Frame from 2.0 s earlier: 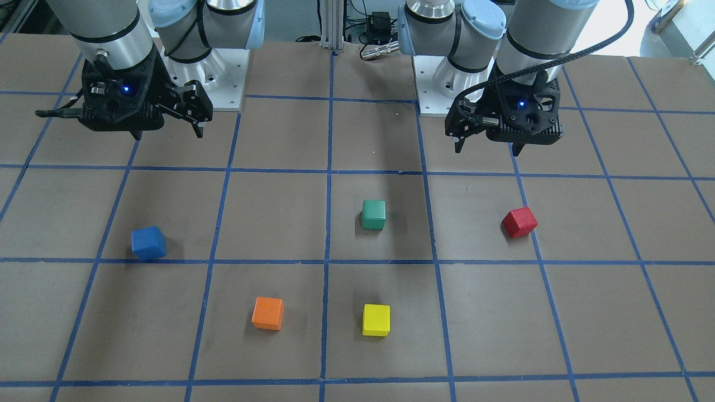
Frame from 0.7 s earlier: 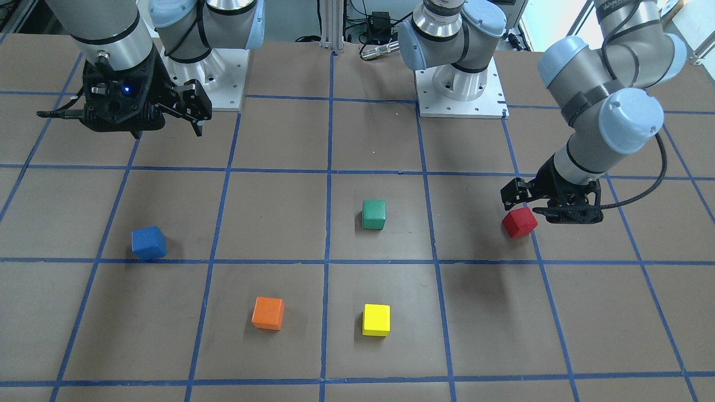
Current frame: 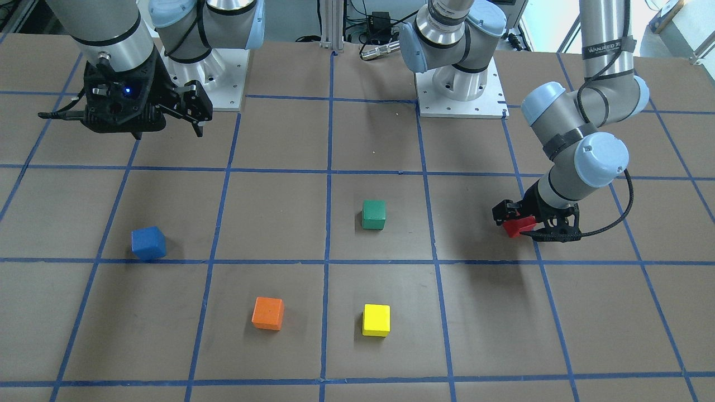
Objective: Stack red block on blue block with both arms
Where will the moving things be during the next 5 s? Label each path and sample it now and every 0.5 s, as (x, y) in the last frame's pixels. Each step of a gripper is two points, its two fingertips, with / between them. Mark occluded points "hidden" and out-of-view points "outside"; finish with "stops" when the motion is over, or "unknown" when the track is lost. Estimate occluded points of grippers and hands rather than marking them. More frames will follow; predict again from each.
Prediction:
red block: (520, 222) (516, 224) (513, 226) (459, 233) (393, 242) (332, 250) (327, 259) stops
robot's left gripper: (534, 220)/(499, 221) (529, 222)/(505, 223) (523, 225)/(502, 226) (455, 233)/(432, 230) (368, 232)/(345, 227) (345, 252)/(322, 249) (340, 263)/(316, 260) (364, 262)/(321, 256) (433, 226)/(385, 215) (490, 164)/(438, 153) (510, 158)/(457, 151)
robot's right gripper: (199, 134)/(143, 136) (199, 134)/(144, 136) (200, 134)/(144, 136) (199, 134)/(143, 137) (198, 134)/(143, 136) (199, 134)/(143, 136) (199, 134)/(144, 136) (200, 136)/(144, 138) (197, 147)/(141, 149) (215, 166)/(160, 168) (239, 197)/(189, 197)

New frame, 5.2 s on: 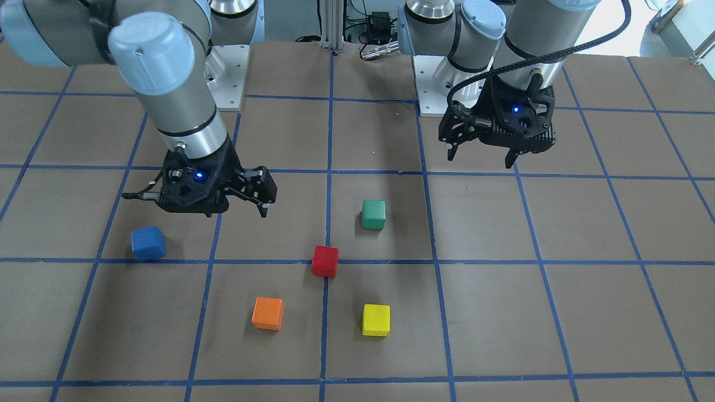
red block: (325, 261) (325, 261) (325, 261) (325, 261) (325, 261) (325, 262) (312, 258) (262, 242) (214, 228) (185, 229) (156, 231)
robot's right gripper: (261, 212)/(212, 211) (310, 243)/(264, 240) (325, 255)/(282, 250) (338, 260)/(297, 257) (344, 260)/(304, 257) (343, 264)/(312, 262) (337, 263)/(313, 261) (296, 249)/(270, 246) (227, 229)/(199, 226) (188, 219)/(158, 221) (139, 228)/(110, 233)

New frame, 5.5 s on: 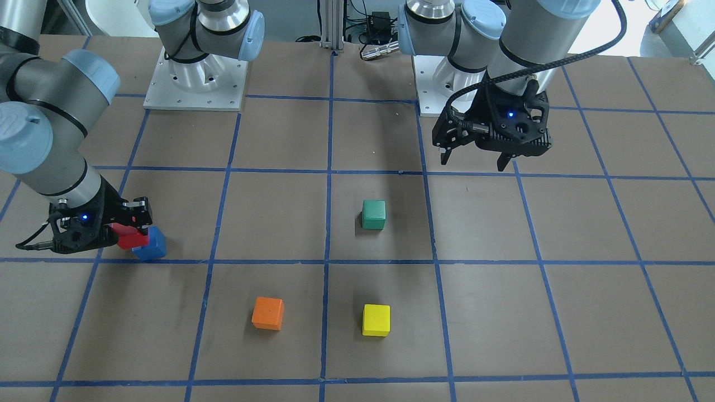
robot's right gripper: (145, 232)/(117, 237) (149, 233)/(122, 239) (149, 232)/(123, 237) (150, 231)/(123, 237) (152, 231)/(124, 237) (155, 228)/(118, 236) (136, 215)/(84, 225) (141, 185)/(82, 193) (187, 179)/(130, 185) (194, 158)/(136, 162) (208, 149)/(151, 152)

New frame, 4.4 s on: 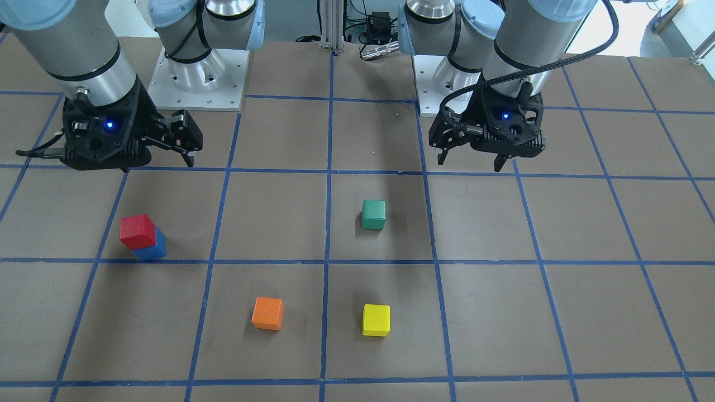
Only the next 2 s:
robot's right gripper: (191, 163)/(132, 168) (207, 150)/(150, 153) stops

